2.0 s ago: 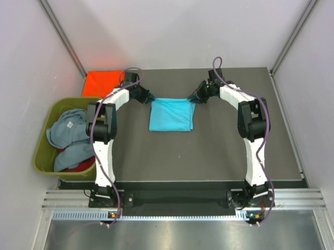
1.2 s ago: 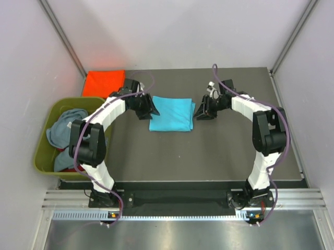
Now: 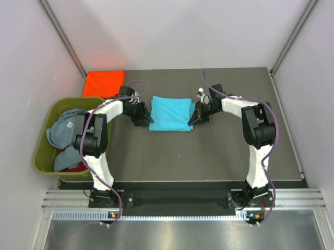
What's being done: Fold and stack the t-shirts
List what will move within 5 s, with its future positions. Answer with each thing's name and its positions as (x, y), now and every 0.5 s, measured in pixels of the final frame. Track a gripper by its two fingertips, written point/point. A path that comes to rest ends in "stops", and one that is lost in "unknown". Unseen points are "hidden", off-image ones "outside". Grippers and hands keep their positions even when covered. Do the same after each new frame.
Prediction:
robot's left gripper: (148, 125)/(153, 122) (151, 128)/(153, 126) (152, 130)/(152, 130) (152, 130)/(152, 129) (146, 123)/(153, 119) (148, 116)/(154, 112) (148, 115)/(154, 111) (146, 114)/(151, 110) (146, 109)/(155, 104) (151, 105)/(159, 102) (157, 104)/(157, 104)
robot's right gripper: (188, 125)/(188, 125) (189, 125)/(189, 125) (193, 127)/(193, 127) (194, 122)/(194, 122) (194, 118)/(200, 120) (188, 104)/(195, 108) (187, 106)/(189, 108) (189, 107)/(189, 107) (187, 104)/(193, 108) (202, 105)/(210, 109) (202, 116)/(210, 120)

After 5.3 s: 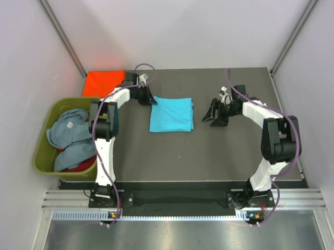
turquoise t-shirt: (171, 115) (153, 96) (137, 88) (128, 85) (119, 82) (115, 79) (112, 80) (109, 79) (108, 79) (108, 81) (107, 83)
robot's left gripper: (156, 104)/(156, 104) (145, 81)/(145, 81) (129, 70)/(129, 70) (119, 70)/(119, 70) (115, 65)/(115, 65) (108, 61)/(108, 61) (107, 62)/(107, 62) (101, 62)/(101, 62) (103, 62)/(103, 62) (101, 63)/(101, 63) (95, 63)/(100, 63)
robot's right gripper: (202, 121)/(210, 125) (199, 132)/(207, 136) (199, 132)/(207, 136) (192, 132)/(203, 136) (192, 130)/(204, 135) (191, 129)/(203, 134) (191, 129)/(203, 134) (191, 131)/(203, 136) (190, 129)/(202, 135) (188, 128)/(200, 134) (188, 127)/(200, 133)

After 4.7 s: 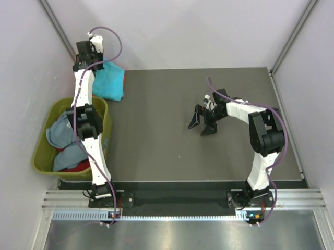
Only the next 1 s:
robot's left gripper: (101, 64)/(101, 64) (87, 63)/(98, 63) (102, 65)/(117, 61)

